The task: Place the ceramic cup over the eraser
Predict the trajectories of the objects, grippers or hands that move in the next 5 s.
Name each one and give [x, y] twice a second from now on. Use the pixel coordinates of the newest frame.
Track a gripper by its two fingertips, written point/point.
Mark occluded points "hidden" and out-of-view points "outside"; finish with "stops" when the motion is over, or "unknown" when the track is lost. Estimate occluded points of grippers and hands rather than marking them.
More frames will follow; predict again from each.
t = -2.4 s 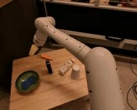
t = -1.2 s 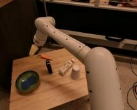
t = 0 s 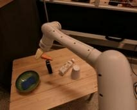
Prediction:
robot's right gripper: [47, 51]/[37, 59] [61, 57]/[51, 66] [76, 64]/[64, 72] [91, 77]/[77, 82] [92, 77]/[78, 82] [80, 69]/[67, 75] [78, 64]/[66, 70] [85, 67]/[73, 72] [80, 63]/[68, 69] [80, 65]/[67, 70] [79, 67]/[67, 71]

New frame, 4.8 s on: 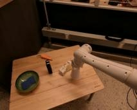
white ceramic cup: [76, 72] [75, 73] [74, 68] [72, 60] [71, 51] [59, 40] [45, 32] [42, 38] [42, 45] [43, 51] [46, 58]
robot's right gripper: [80, 67]/[67, 71] [78, 68]/[68, 72] [74, 70]/[72, 71] [73, 62]/[72, 63] [70, 48]/[69, 48] [54, 31]/[54, 32] [42, 29]/[41, 29] [41, 36]/[40, 36] [41, 42]/[40, 43] [42, 48]/[41, 49] [44, 55]/[43, 55]

